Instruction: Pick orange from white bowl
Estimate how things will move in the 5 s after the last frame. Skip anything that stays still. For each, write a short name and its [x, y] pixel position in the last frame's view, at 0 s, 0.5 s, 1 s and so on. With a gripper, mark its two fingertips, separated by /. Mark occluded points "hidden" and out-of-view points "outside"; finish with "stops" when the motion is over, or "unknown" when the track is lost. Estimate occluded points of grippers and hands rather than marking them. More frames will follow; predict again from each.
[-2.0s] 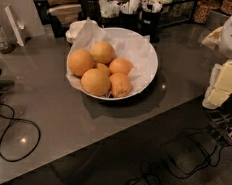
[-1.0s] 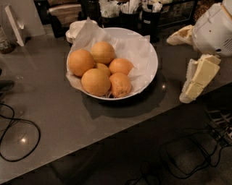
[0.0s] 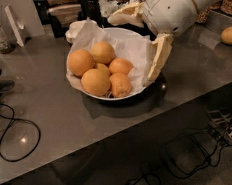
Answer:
robot gripper: [108, 21]/[145, 84] [88, 20]/[124, 77] [78, 22]/[111, 75] [74, 25]/[103, 75] [70, 28]/[94, 75] [76, 29]/[87, 73] [79, 26]/[82, 68] [79, 26]/[81, 69] [78, 25]/[78, 72] [74, 34]/[75, 65] [73, 37]/[72, 65]

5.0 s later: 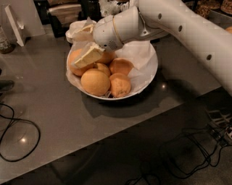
large orange: [81, 63] [81, 62] [81, 62] [82, 61] [82, 60] [82, 59] [82, 59] [82, 59] [83, 58] [84, 57] [85, 52]
robot gripper: [73, 37]/[72, 65] [74, 39]/[74, 71] [74, 43]/[72, 71] [73, 47]/[73, 69] [74, 48]/[73, 68] [74, 47]/[73, 67] [75, 47]/[74, 67] [75, 47]/[74, 68] [75, 46]/[75, 66] [76, 45]/[77, 65] [75, 40]/[79, 63]

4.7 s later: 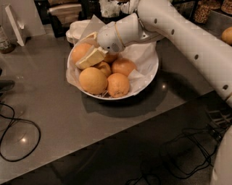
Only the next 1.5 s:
large orange: [84, 56] [85, 51] [87, 45] [87, 41]
robot gripper: [76, 45]/[77, 65] [75, 38]/[79, 62] [73, 32]/[82, 59] [71, 27]/[83, 57]

